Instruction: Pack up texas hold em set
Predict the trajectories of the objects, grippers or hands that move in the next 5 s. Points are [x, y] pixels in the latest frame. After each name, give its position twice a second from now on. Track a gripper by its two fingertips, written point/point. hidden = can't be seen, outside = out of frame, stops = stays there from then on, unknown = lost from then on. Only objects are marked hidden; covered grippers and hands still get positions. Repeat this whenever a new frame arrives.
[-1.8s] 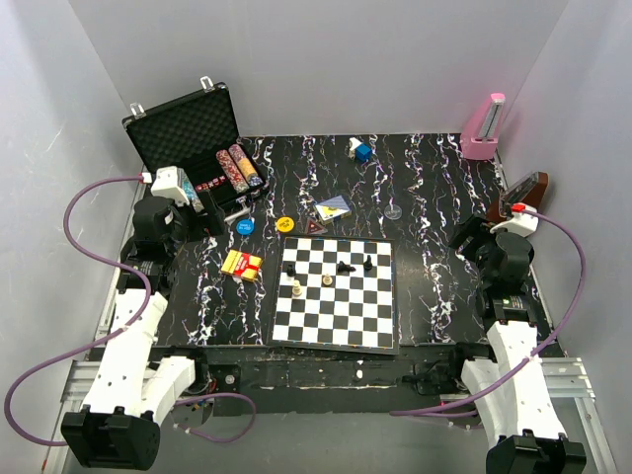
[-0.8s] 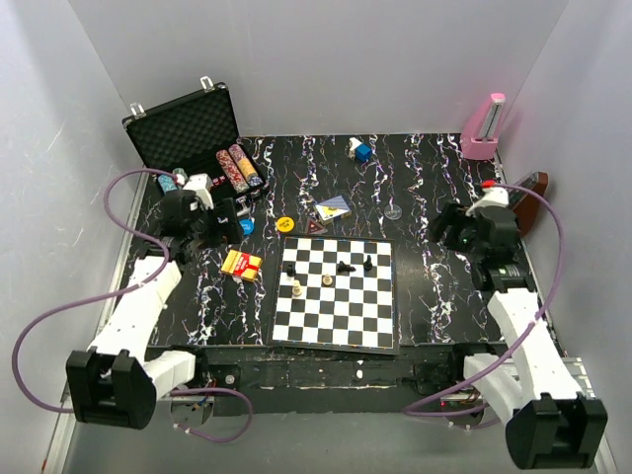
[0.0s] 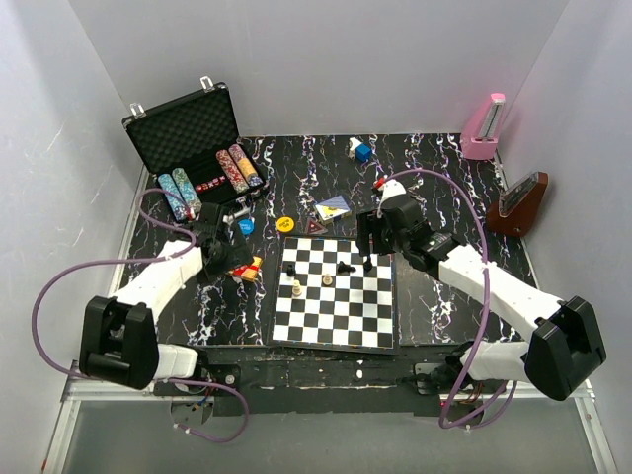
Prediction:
red and yellow card box: [241, 265] [244, 265] [245, 261] [244, 259] [243, 261] [238, 227] [220, 191] [209, 186] [211, 191] stops
left gripper: [251, 260]/[219, 277] [256, 254]/[228, 275] [257, 245]/[232, 258] [257, 246]/[230, 254] [257, 252]/[228, 260] [253, 223]/[224, 226] [233, 194]/[207, 188] [219, 192]/[197, 183] [219, 198]/[199, 188] stops
right gripper: [360, 255]/[379, 254] [365, 258]/[383, 258] [366, 260]/[385, 261] [365, 262]/[384, 263] [364, 264]/[383, 265] [367, 264]/[385, 265] [373, 266]/[392, 267] [378, 270]/[397, 271] [379, 275]/[398, 276] stops

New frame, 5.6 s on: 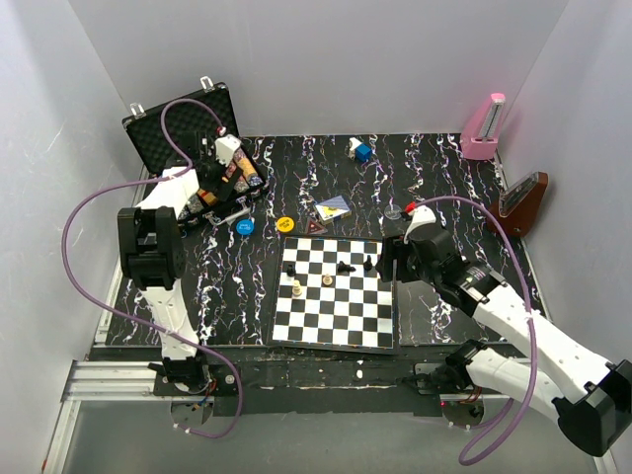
left gripper: [223, 199]/[199, 186] [220, 186]/[199, 182] [216, 176]/[199, 180] [215, 175]/[199, 180] [215, 175]/[199, 180] [218, 176]/[202, 180] [221, 179]/[206, 180] [225, 183]/[209, 181] [234, 189]/[214, 183] [235, 188]/[216, 184] [227, 185]/[211, 184]
right gripper: [382, 280]/[401, 281] [384, 284]/[403, 285] [385, 285]/[404, 287] [385, 285]/[404, 287] [385, 287]/[404, 289] [386, 287]/[404, 289] [388, 288]/[407, 291] [392, 292]/[411, 295] [396, 296]/[415, 299] stops

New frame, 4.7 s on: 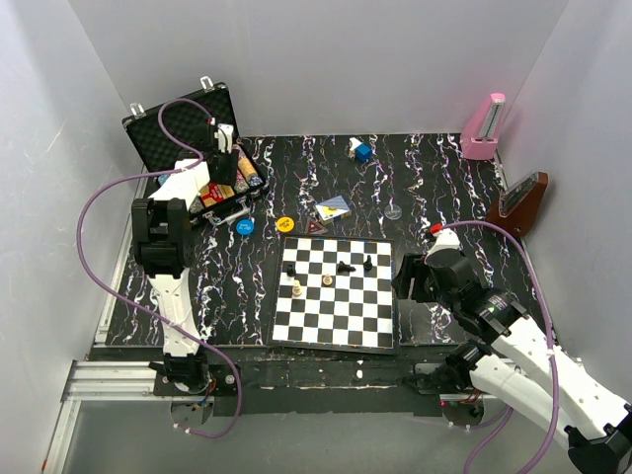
left gripper: [232, 186]/[214, 184] [224, 185]/[209, 185] [217, 185]/[204, 185] [217, 186]/[204, 187] [224, 181]/[204, 184] [221, 175]/[199, 181] [225, 184]/[204, 191] [233, 196]/[212, 203] [235, 198]/[215, 205] [254, 205]/[235, 209] [268, 210]/[248, 213]
right gripper: [398, 297]/[417, 301] [397, 298]/[416, 301] [396, 298]/[415, 301] [396, 298]/[415, 301] [396, 298]/[415, 301] [392, 285]/[411, 288] [358, 248]/[377, 247] [323, 218]/[342, 212] [321, 212]/[342, 205] [323, 212]/[346, 205] [322, 212]/[347, 206]

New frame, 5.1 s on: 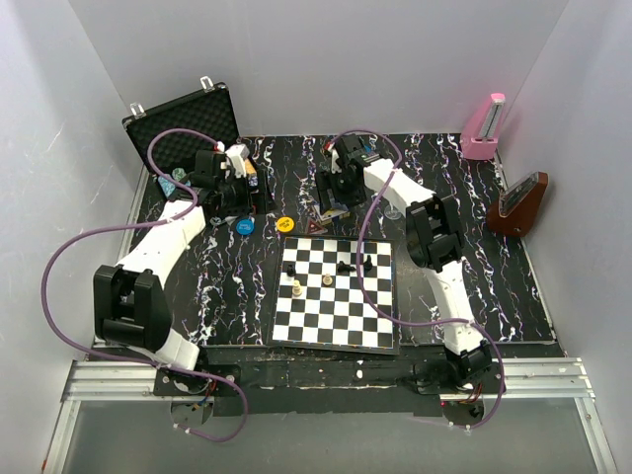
blue card box: [332, 210] [307, 217] [302, 217] [302, 217] [303, 216] [304, 214] [305, 211] [295, 196] [258, 181] [210, 173] [205, 166]
yellow round button: [284, 224] [276, 221] stops
red and black triangular marker: [315, 228] [286, 228] [279, 230] stops
left gripper: [270, 211]/[250, 214] [275, 217]/[257, 218] [280, 213]/[265, 216] [295, 215]/[282, 224] [302, 211]/[289, 225] [304, 211]/[291, 227] [306, 207]/[293, 225] [296, 192]/[283, 210] [258, 179]/[248, 196] [211, 172]/[203, 189] [206, 165]/[199, 182]
right gripper: [322, 212]/[347, 206] [301, 221]/[327, 217] [318, 200]/[342, 200] [368, 204]/[388, 213] [380, 225]/[400, 237] [388, 238]/[409, 253] [390, 241]/[410, 256] [394, 244]/[414, 260] [392, 250]/[413, 268] [385, 259]/[409, 276] [382, 263]/[407, 277]

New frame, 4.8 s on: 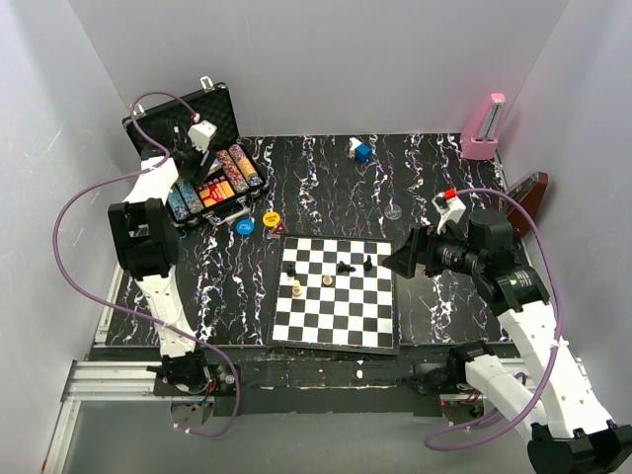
left gripper: [206, 165]/[199, 182] [206, 166]/[199, 183] [203, 167]/[195, 185] [203, 167]/[195, 185] [204, 170]/[195, 187] [203, 169]/[197, 188] [200, 168]/[199, 187] [196, 166]/[197, 181] [187, 168]/[184, 175] [192, 172]/[187, 178] [199, 175]/[193, 180]

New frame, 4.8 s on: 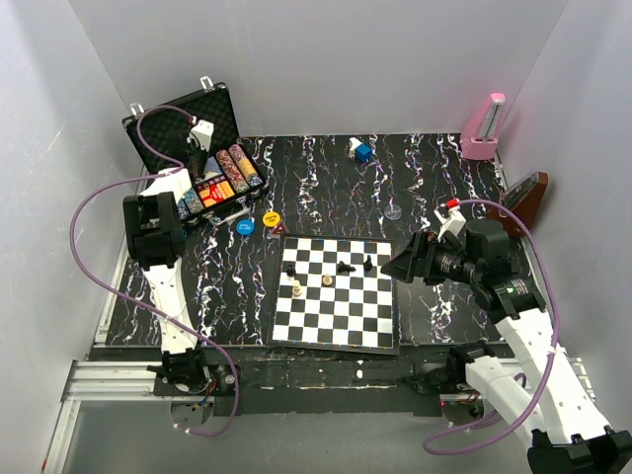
left gripper: [199, 175]/[194, 180] [198, 176]/[193, 181] [197, 177]/[192, 183] [199, 180]/[194, 186] [211, 183]/[204, 188] [223, 176]/[208, 181] [221, 174]/[201, 180] [223, 185]/[202, 191] [228, 201]/[208, 206] [234, 216]/[213, 221] [235, 220]/[214, 225]
right gripper: [381, 270]/[408, 282] [381, 270]/[408, 283] [381, 271]/[408, 283] [381, 271]/[408, 283] [383, 269]/[409, 283] [393, 266]/[415, 282] [404, 258]/[421, 274] [401, 244]/[418, 256] [394, 229]/[412, 236] [387, 214]/[406, 216] [384, 211]/[404, 211]

